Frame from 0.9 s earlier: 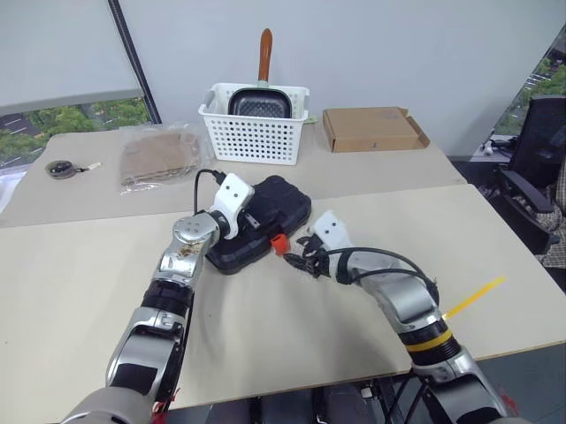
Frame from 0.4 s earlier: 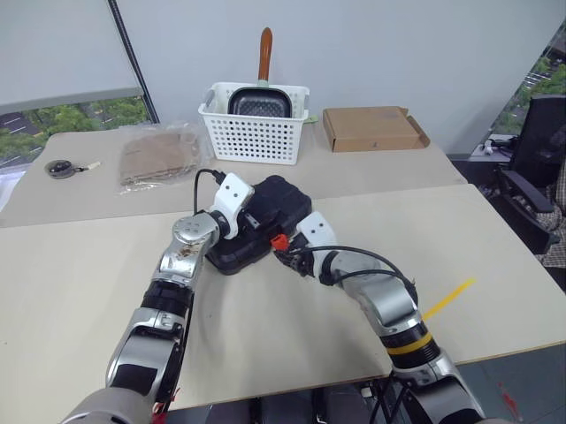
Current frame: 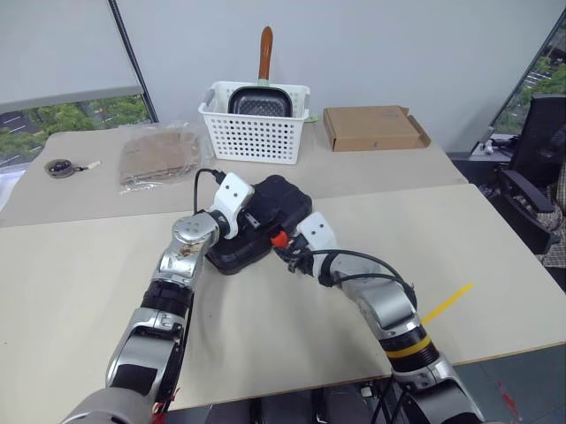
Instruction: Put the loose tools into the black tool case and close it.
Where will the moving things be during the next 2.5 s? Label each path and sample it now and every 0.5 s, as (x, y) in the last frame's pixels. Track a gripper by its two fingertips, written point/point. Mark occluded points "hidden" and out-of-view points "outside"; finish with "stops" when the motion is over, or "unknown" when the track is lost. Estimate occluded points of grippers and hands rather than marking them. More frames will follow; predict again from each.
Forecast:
left gripper: (251, 198)/(279, 211) (250, 198)/(279, 210) (252, 199)/(280, 211) (247, 200)/(275, 213) (193, 228)/(224, 241) (156, 255)/(189, 269)
right gripper: (272, 247)/(282, 241) (267, 253)/(279, 242) (279, 248)/(288, 240) (283, 245)/(290, 240) (326, 255)/(341, 239) (358, 265)/(378, 242)

